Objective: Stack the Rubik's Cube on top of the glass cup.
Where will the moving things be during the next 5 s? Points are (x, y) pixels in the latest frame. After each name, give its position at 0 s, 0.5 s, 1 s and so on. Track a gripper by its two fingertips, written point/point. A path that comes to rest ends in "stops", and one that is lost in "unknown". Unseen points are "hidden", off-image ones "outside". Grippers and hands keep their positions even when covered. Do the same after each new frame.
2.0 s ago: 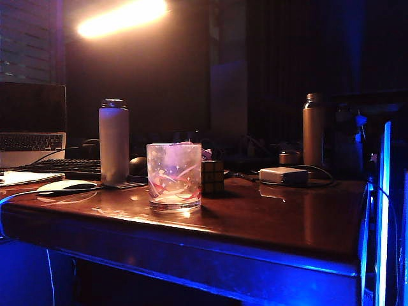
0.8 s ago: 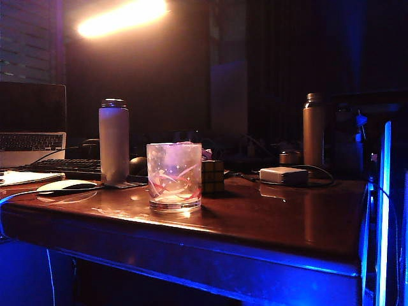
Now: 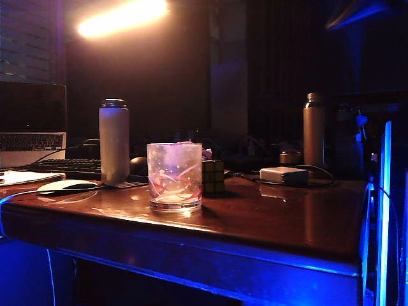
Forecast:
Rubik's Cube: (206, 178) (206, 178) (206, 178) (206, 178) (207, 178) (208, 175) (210, 163) (217, 89) (213, 86) (187, 90) (179, 113)
robot's right gripper: (332, 19)/(334, 20) (239, 83)/(241, 83) (185, 139)/(222, 145) (180, 152)/(214, 156) (182, 165)/(217, 169) (185, 179)/(216, 182) (185, 171)/(212, 175) (191, 88)/(219, 96) (181, 81)/(208, 98) (150, 89)/(180, 107) (149, 121)/(179, 133)

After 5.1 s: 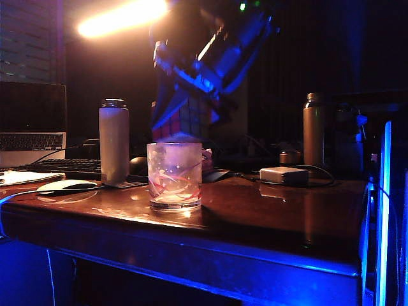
Rubik's Cube: (179, 120) (174, 129) stops
robot's right gripper: (148, 128)/(178, 140) (139, 130)/(178, 146) (140, 92)/(179, 112) outside outside outside outside outside (399, 56)/(402, 56) outside outside

